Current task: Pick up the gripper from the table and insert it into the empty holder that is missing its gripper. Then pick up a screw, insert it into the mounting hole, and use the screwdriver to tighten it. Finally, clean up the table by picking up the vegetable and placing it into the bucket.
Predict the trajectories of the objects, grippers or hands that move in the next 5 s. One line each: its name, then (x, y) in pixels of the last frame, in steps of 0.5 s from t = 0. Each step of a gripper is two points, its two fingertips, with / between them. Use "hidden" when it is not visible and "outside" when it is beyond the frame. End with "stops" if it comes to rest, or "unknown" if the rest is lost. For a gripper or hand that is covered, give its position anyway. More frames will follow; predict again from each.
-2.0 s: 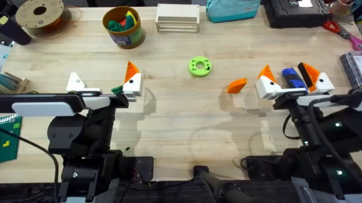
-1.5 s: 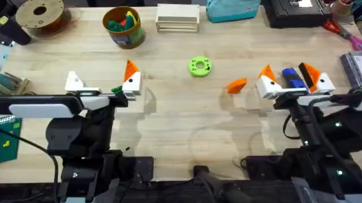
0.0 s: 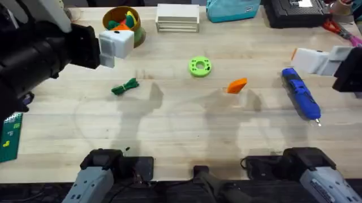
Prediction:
left gripper: (59, 5)/(120, 25) (63, 18)/(131, 35) (72, 34)/(142, 47) (102, 61)/(157, 71) (109, 65)/(162, 76) (109, 65)/(162, 76) (140, 73)/(184, 100) (144, 75)/(186, 105) stops
right gripper: (292, 58)/(296, 50) (292, 58)/(296, 50) (292, 58)/(296, 50) (292, 58)/(296, 50) (292, 58)/(296, 50) (292, 58)/(296, 50) (292, 58)/(296, 50) (266, 74)/(278, 60) (242, 89)/(264, 60) (239, 91)/(253, 65) (236, 93)/(243, 69)

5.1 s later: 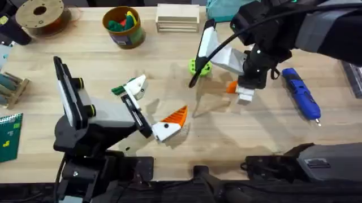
orange gripper fingertip piece: (237, 86) (237, 85) (237, 85) (234, 80) (226, 68) (215, 59) (194, 65) (173, 71) (165, 79) (161, 83) (155, 83)
right gripper: (235, 94)/(240, 70) (235, 91)/(239, 75) (235, 89)/(237, 81) (232, 83)/(233, 79) (224, 70)/(225, 66) (214, 60)/(215, 58) (194, 65)/(196, 66) (173, 69)/(177, 74) (167, 76)/(171, 83) (164, 79)/(169, 87) (157, 78)/(161, 86)

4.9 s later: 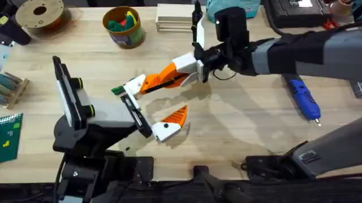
orange gripper fingertip piece: (156, 83) (152, 83) (149, 83) (147, 83) (145, 82) (145, 82) (146, 82) (147, 83) (149, 84) (152, 86) (152, 86)
left gripper: (144, 74)/(187, 105) (143, 74)/(185, 103) (141, 74)/(184, 102) (140, 74)/(183, 100) (138, 73)/(182, 98) (137, 73)/(182, 98) (153, 75)/(182, 98) (160, 76)/(183, 99) (164, 78)/(185, 103) (168, 82)/(187, 107) (168, 82)/(187, 107)
right gripper: (158, 78)/(162, 86) (152, 78)/(158, 86) (147, 78)/(153, 87) (143, 78)/(150, 86) (140, 77)/(148, 85) (139, 77)/(147, 85) (140, 76)/(148, 85) (140, 75)/(149, 86) (142, 73)/(153, 85) (151, 62)/(166, 71) (170, 43)/(189, 46)

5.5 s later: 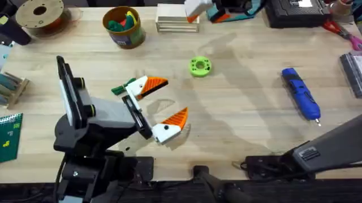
small black screw: (208, 68) (208, 68) (208, 68) (208, 68) (208, 68) (208, 68) hidden hidden (212, 56) (205, 51) (185, 54)
right gripper: (189, 23)/(213, 22) (205, 52)/(228, 48) (201, 72)/(218, 65) (202, 70)/(214, 66) (204, 70)/(213, 67) (205, 70)/(212, 67) (206, 70)/(211, 67) (207, 68)/(210, 66) (209, 59)/(212, 58) (203, 51)/(206, 50) (183, 53)/(186, 52)

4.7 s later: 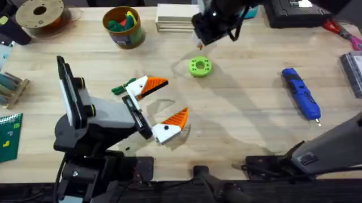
small black screw: (200, 48) (174, 57) (149, 66) (143, 73) (142, 80) hidden hidden hidden hidden (141, 87) (141, 86)
right gripper: (199, 47)/(202, 47) (173, 56)/(176, 55) (147, 65)/(150, 63) (142, 72)/(146, 70) (140, 79)/(144, 77) (140, 84)/(143, 82) (140, 85)/(143, 83) (140, 85)/(144, 84) (140, 86)/(144, 84) (140, 86)/(143, 85) (136, 91)/(150, 80)

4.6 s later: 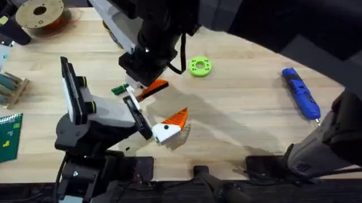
orange gripper fingertip piece: (153, 87) (153, 87) (153, 87) (153, 86) (153, 86) (153, 86) (158, 93) (162, 98) stops
small black screw: (141, 87) (141, 86) (141, 86) (141, 86) (141, 86) (141, 86) (145, 93) (149, 99) stops
left gripper: (169, 83)/(187, 107) (169, 83)/(187, 107) (169, 83)/(187, 107) (169, 82)/(187, 107) (169, 82)/(187, 107) (169, 82)/(187, 107) (173, 88)/(182, 100) (176, 92)/(178, 95) stops
right gripper: (140, 86)/(143, 85) (135, 92)/(151, 79) (153, 78)/(174, 61) (184, 70)/(207, 50) (215, 82)/(231, 57) (225, 98)/(230, 68) (227, 101)/(229, 71) (227, 101)/(228, 72) (234, 82)/(235, 62) (266, 49)/(266, 43) (296, 41)/(296, 35)

